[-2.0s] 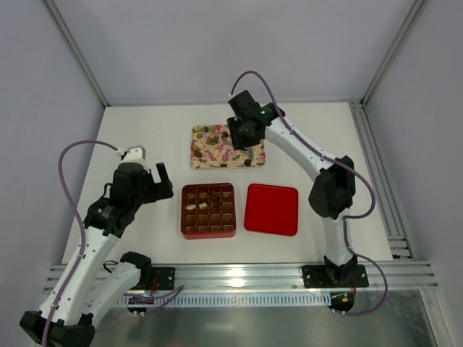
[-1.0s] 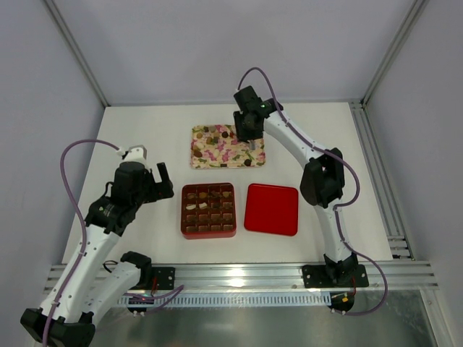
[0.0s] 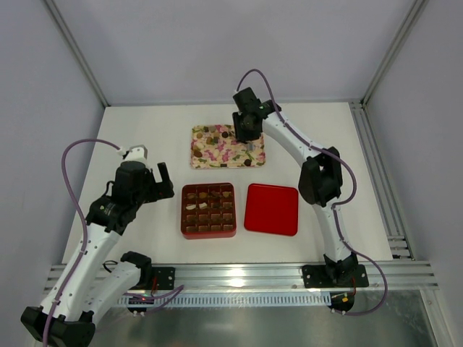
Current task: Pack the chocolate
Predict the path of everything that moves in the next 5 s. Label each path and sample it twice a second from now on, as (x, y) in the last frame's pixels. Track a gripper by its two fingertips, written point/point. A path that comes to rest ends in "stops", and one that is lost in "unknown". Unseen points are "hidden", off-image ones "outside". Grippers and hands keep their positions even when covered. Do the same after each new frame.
metal tongs: (242, 140) (242, 141) (245, 140) (249, 140) (251, 148) (254, 162) (252, 194) (250, 207) (250, 207) (255, 197) (282, 157)
small red chocolate: (235, 133) (235, 133) (236, 131) (237, 131) (236, 138) (236, 151) (230, 184) (226, 197) (227, 199) (227, 205) (227, 205)
robot's right gripper: (238, 142)/(246, 141) (239, 143)/(245, 143) (243, 144)/(248, 143) (247, 144)/(252, 143) (247, 147)/(252, 146) (254, 165)/(260, 164) (249, 199)/(254, 197) (248, 209)/(253, 207) (246, 210)/(253, 208) (248, 207)/(256, 205) (277, 152)/(285, 153)

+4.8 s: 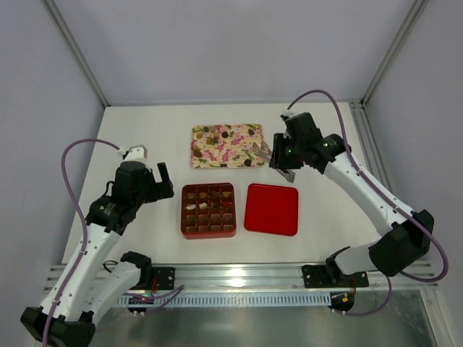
metal tongs: (273, 162) (296, 148) (310, 147) (314, 152) stops
red square lid: (271, 209) (271, 209) (271, 209) (271, 209) (271, 209) (271, 209) (271, 209) (275, 201) (274, 195) (271, 189) (266, 184)
robot's left gripper: (144, 189)/(171, 184) (144, 189)/(171, 184) (145, 189)/(172, 184) (146, 189)/(173, 185) (147, 189)/(174, 185) (180, 187)/(204, 185) (216, 183)/(240, 185) (233, 181)/(256, 183) (240, 180)/(261, 181) (257, 185)/(269, 183) (264, 182)/(265, 181)
robot's right gripper: (270, 166)/(279, 166) (291, 146)/(299, 147) (307, 154)/(317, 157) (303, 158)/(321, 163) (306, 152)/(325, 158) (298, 205)/(310, 209) (293, 204)/(297, 206) (302, 201)/(302, 201) (304, 192)/(304, 192) (299, 190)/(299, 190) (290, 183)/(303, 187)

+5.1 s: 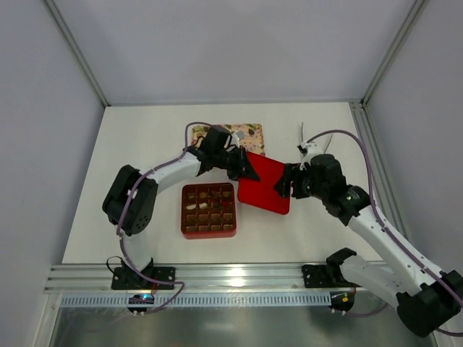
red square lid: (265, 183) (254, 178) (251, 181) (250, 178) (256, 175) (251, 165) (221, 176) (204, 185) (202, 194) (204, 199) (206, 204)
robot's left gripper: (258, 180)/(260, 180) (247, 175)/(248, 174) (244, 178)/(245, 177) (242, 180)/(244, 177) (228, 177)/(240, 159) (198, 151)/(210, 133) (158, 153)/(179, 141) (156, 186)/(178, 174) (158, 194)/(180, 182) (163, 197)/(183, 186) (169, 199)/(188, 188)
robot's right gripper: (276, 186)/(292, 184) (251, 211)/(266, 195) (247, 198)/(255, 186) (248, 190)/(249, 188) (254, 185)/(254, 184) (255, 176)/(256, 175) (228, 168)/(229, 168) (211, 179)/(211, 179) (212, 190)/(212, 191) (212, 193)/(213, 193) (214, 198)/(215, 198)

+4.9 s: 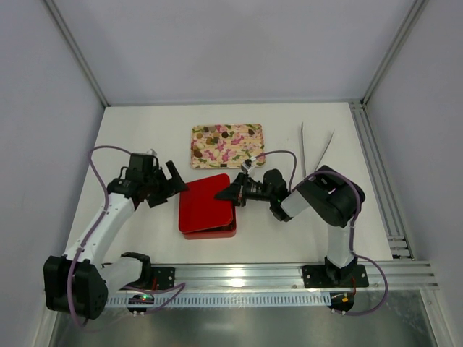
red square lid: (205, 203) (207, 205) (209, 207) (209, 207) stops
robot's left gripper: (168, 199)/(188, 188) (172, 202)/(191, 192) (176, 203)/(195, 194) (178, 205)/(198, 196) (182, 207)/(202, 199) (185, 207)/(206, 201) (188, 205)/(209, 202) (187, 204)/(209, 201) (188, 202)/(210, 200) (179, 204)/(203, 201) (183, 208)/(205, 204)
robot's right gripper: (214, 197)/(214, 197) (216, 200)/(216, 201) (222, 201)/(223, 204) (231, 200)/(232, 203) (237, 202)/(238, 205) (239, 202)/(241, 207) (236, 204)/(242, 208) (235, 206)/(242, 210) (236, 208)/(242, 210) (235, 209)/(243, 212) (231, 207)/(241, 208)

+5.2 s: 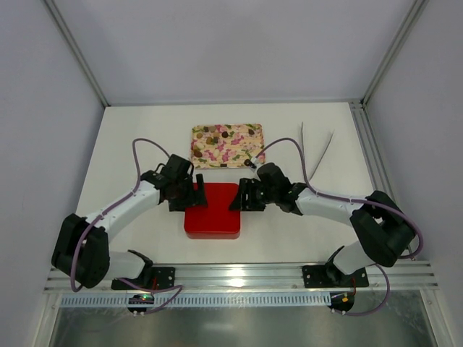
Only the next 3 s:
red square lid: (212, 208) (218, 208) (221, 206) (223, 205) stops
red chocolate box with compartments: (212, 211) (218, 211) (221, 210) (223, 209) stops
robot's left gripper: (187, 210)/(207, 205) (193, 211)/(208, 206) (196, 211)/(210, 205) (198, 209)/(211, 203) (199, 207)/(210, 203) (190, 211)/(205, 207) (184, 184)/(205, 181)
robot's right gripper: (230, 208)/(240, 209) (232, 210)/(245, 210) (233, 209)/(247, 209) (235, 208)/(249, 208) (241, 210)/(252, 210) (246, 207)/(257, 208) (256, 177)/(271, 177)

